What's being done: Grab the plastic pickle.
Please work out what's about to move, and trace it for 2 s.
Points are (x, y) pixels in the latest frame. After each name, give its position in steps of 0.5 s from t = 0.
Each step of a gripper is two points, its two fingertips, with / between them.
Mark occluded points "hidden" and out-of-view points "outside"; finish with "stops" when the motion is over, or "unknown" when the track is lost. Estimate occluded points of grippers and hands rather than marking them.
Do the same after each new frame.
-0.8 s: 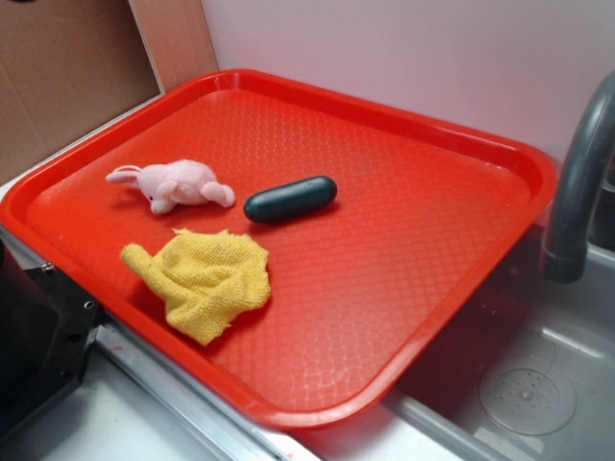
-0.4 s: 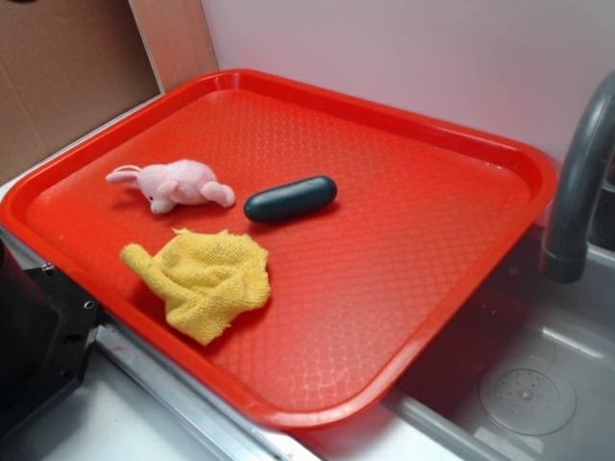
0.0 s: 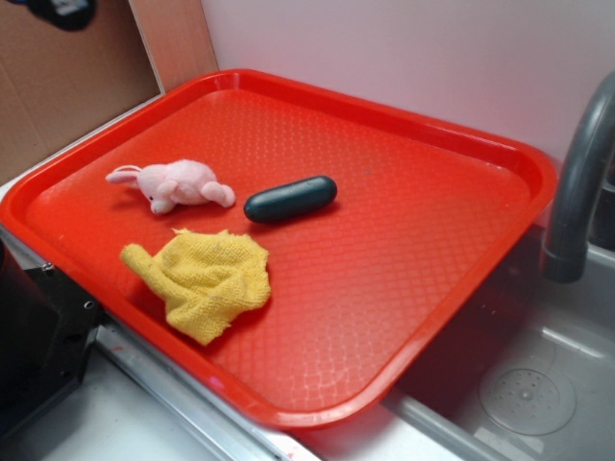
dark green plastic pickle: (290, 199) (290, 199) (290, 199) (284, 193) (278, 188)
robot's right gripper: (38, 5)/(82, 25) (164, 60)/(202, 81) (247, 132)/(281, 161) (285, 176)/(312, 212) (294, 182)/(316, 214)

